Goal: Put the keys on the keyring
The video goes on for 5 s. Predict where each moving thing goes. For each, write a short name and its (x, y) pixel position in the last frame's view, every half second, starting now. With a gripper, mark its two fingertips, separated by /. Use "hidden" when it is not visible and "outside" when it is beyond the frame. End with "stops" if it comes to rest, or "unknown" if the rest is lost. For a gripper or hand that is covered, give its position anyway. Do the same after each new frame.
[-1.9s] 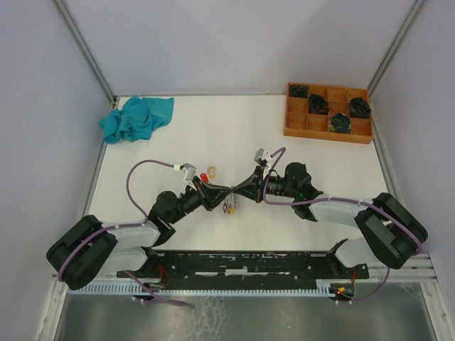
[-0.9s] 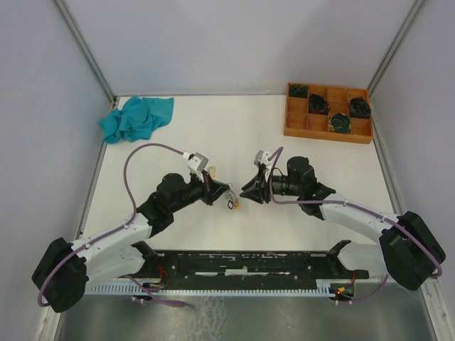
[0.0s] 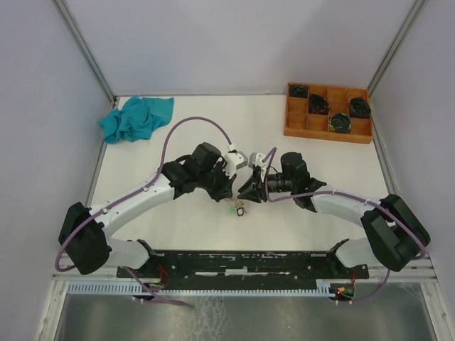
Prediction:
robot's left gripper: (232, 196)/(232, 196) (234, 197)/(234, 197) (234, 197)/(234, 197) (227, 191)/(231, 195) (224, 187)/(228, 190) (229, 187)/(231, 189) (233, 190)/(233, 191) (235, 191)/(235, 191) (235, 192)/(235, 192) (234, 196)/(234, 196) (237, 203)/(237, 203)
robot's right gripper: (238, 196)/(239, 191) (236, 197)/(237, 194) (235, 197)/(235, 197) (236, 195)/(236, 195) (237, 193)/(237, 193) (238, 190)/(238, 190) (237, 191)/(237, 191) (237, 192)/(237, 192) (246, 196)/(248, 191) (246, 193)/(250, 177) (245, 199)/(246, 191)

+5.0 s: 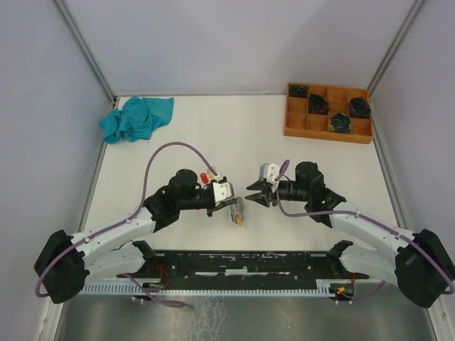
robot's left gripper: (236, 201)/(236, 201) (238, 202)/(238, 202) (238, 203)/(238, 203) (239, 204)/(239, 204) (238, 201)/(238, 203) (220, 178)/(224, 184) (209, 171)/(214, 175) (205, 176)/(210, 178) (203, 180)/(209, 182) (203, 183)/(206, 184) (208, 188)/(212, 189)
robot's right gripper: (245, 197)/(246, 189) (240, 208)/(240, 200) (239, 206)/(239, 203) (239, 205)/(239, 204) (240, 202)/(240, 202) (244, 197)/(244, 197) stops

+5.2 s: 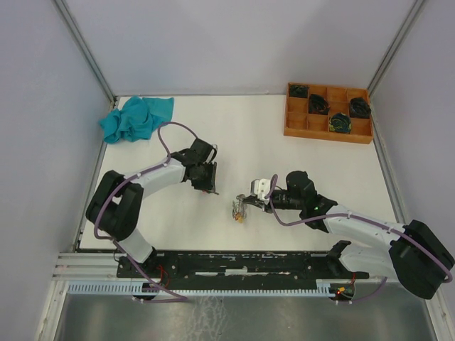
key with red tag: (207, 190) (207, 190) (207, 190) hidden hidden (205, 192) hidden (216, 193) (211, 198) stops
robot's left gripper: (210, 190)/(214, 191) (206, 187)/(212, 190) (206, 190)/(209, 193) (203, 188)/(206, 191) (205, 188)/(207, 190) (204, 189)/(204, 189) (211, 186)/(211, 186) (215, 190)/(215, 190) (209, 194)/(209, 194) (209, 193)/(209, 193) (213, 189)/(213, 189)

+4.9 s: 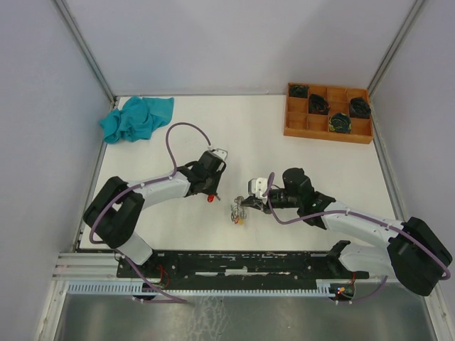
key with red tag: (213, 198) (213, 198) (213, 197) (213, 197) (213, 197) (214, 193) (213, 181) (219, 185) (224, 191) (227, 195) (231, 199)
robot's left gripper: (213, 189)/(213, 189) (211, 187)/(214, 188) (211, 186)/(213, 186) (212, 188)/(213, 188) (212, 188)/(213, 188) (213, 187)/(213, 187) (214, 174)/(214, 174) (221, 180)/(221, 180) (228, 194)/(228, 194) (233, 199)/(233, 199) (234, 198)/(234, 198)

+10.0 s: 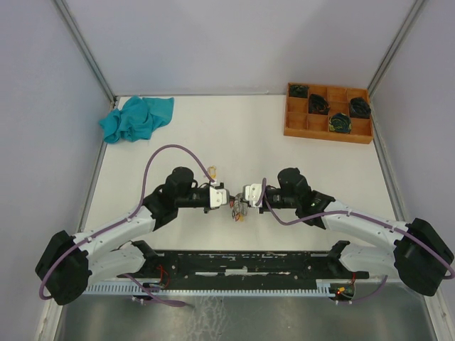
robot's left gripper: (235, 199)/(235, 199) (236, 200)/(236, 200) (236, 197)/(236, 197) (238, 197)/(238, 197) (238, 198)/(238, 198) (238, 195)/(238, 197) (233, 187)/(234, 193) (231, 184)/(232, 189) (236, 192)/(236, 195) (234, 187)/(235, 190) (232, 183)/(233, 186)

